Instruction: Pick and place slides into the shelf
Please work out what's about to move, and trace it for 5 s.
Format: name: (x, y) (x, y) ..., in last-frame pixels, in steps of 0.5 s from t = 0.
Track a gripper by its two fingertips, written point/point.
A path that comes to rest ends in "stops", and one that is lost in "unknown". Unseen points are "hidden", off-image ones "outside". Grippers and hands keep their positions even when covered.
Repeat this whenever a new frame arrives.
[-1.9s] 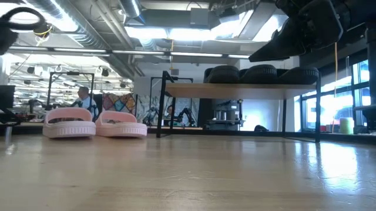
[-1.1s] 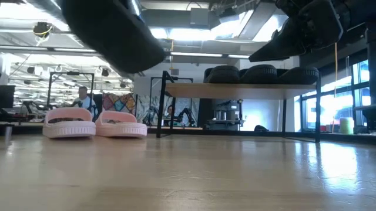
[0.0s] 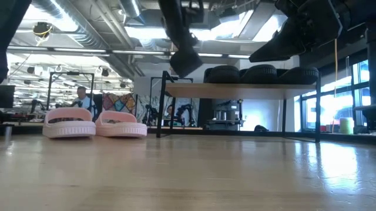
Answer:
black slide sandal: (186, 62) (185, 68) (187, 69) (186, 71) (184, 72) (182, 72) (182, 73) stops
robot's left gripper: (185, 54)/(185, 54) (185, 61)/(185, 61) (186, 63)/(186, 63) (185, 68)/(185, 68) (185, 69)/(186, 70) (182, 62)/(183, 66) (182, 64)/(185, 68) (182, 63)/(185, 69) (176, 61)/(180, 67) (178, 63)/(182, 69) (182, 54)/(186, 59)
robot's right gripper: (252, 57)/(250, 60) (252, 59)/(250, 61) (252, 59)/(250, 61) (254, 64)/(252, 65) (256, 67)/(254, 69) stops

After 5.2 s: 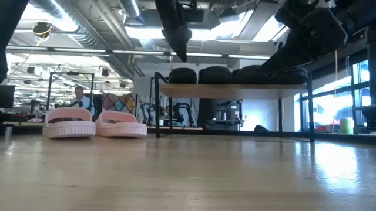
robot's left gripper: (183, 57)/(186, 61) (181, 60)/(180, 64) (178, 68)/(177, 73) (178, 70)/(177, 73) (177, 70)/(177, 72) (177, 71)/(177, 71) (176, 69)/(176, 69) (176, 69)/(176, 69) (177, 68)/(177, 68) stops

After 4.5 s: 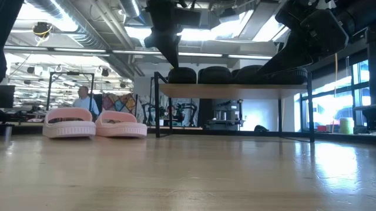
robot's left gripper: (177, 67)/(177, 67) (178, 66)/(177, 68) (182, 64)/(180, 69) (182, 65)/(181, 70) (182, 69)/(181, 73) (182, 72)/(182, 73) (182, 72)/(182, 72) (182, 70)/(182, 70) (182, 70)/(181, 70) (182, 68)/(181, 72) (178, 53)/(178, 56)

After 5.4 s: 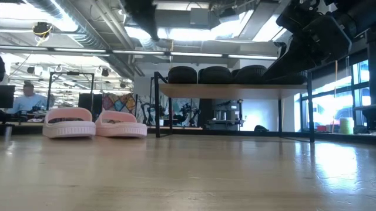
pink slide sandal: (69, 123) (69, 123) (69, 123) (69, 123) (69, 123) (69, 123) (69, 123) (69, 115) (85, 78) (119, 72) (170, 107)
robot's left gripper: (156, 41)/(159, 42) (117, 87)/(118, 92) (107, 97)/(107, 104) (106, 98)/(107, 105) (87, 98)/(89, 106) (79, 104)/(79, 113) (67, 111)/(65, 122) (60, 112)/(60, 113) (69, 87)/(69, 88) (146, 84)/(146, 84) (178, 108)/(178, 108)

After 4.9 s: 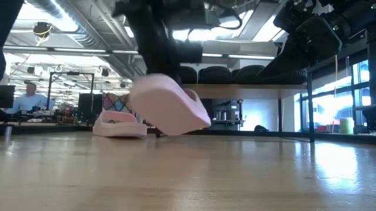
pink slide sandal: (170, 105) (171, 114) (171, 124) (172, 126) (172, 126) (172, 126) (175, 126) (181, 126) (182, 126) (184, 126) (189, 126)
robot's left gripper: (177, 106)/(177, 106) (176, 113)/(177, 115) (176, 111)/(177, 117) (183, 104)/(184, 112) (171, 73)/(166, 70) (154, 109)/(142, 102) (173, 126)/(172, 127) (179, 119)/(182, 121) (156, 136)/(152, 138) (162, 132)/(161, 134) (172, 126)/(172, 127)

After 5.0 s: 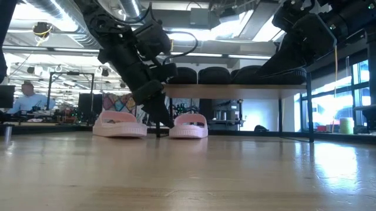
pink slide sandal: (120, 124) (120, 124) (120, 124) (120, 124) (120, 124) (120, 124) (119, 122) (126, 104) (168, 55) (189, 81) (211, 108)
robot's left gripper: (172, 126)/(172, 127) (162, 125)/(161, 126) (135, 93)/(137, 97) (125, 107)/(128, 112) (116, 117)/(119, 124) (116, 118)/(119, 125) (118, 122)/(119, 124) (115, 115)/(115, 115) (186, 68)/(186, 68) (222, 97)/(222, 97) (222, 118)/(222, 119)
robot's right gripper: (255, 75)/(255, 77) (256, 76)/(255, 78) (256, 79)/(255, 80) (256, 79)/(255, 80) (256, 79)/(255, 80) (255, 78)/(254, 79) (255, 78)/(255, 79) (269, 94)/(267, 95) (288, 104)/(285, 107) stops

